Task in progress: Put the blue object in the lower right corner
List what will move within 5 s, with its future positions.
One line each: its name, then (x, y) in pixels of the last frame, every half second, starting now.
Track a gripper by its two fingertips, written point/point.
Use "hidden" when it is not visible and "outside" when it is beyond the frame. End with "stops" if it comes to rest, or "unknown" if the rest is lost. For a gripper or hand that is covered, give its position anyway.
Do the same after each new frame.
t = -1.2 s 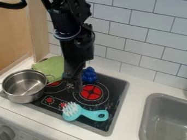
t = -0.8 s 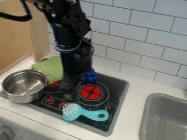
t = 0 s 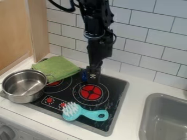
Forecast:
blue toy grape cluster: (89, 75) (90, 75) (90, 75) (91, 74) (92, 72) (95, 69) (110, 78) (122, 104) (125, 122) (126, 128) (128, 129)
black robot gripper: (93, 84)/(98, 70) (89, 82)/(94, 69) (87, 81)/(92, 70) (88, 82)/(92, 72) (90, 80)/(93, 72) (92, 77)/(96, 70) (105, 89)/(109, 80) (116, 116)/(121, 107) (120, 134)/(124, 124) (121, 137)/(126, 126) (123, 136)/(129, 121)

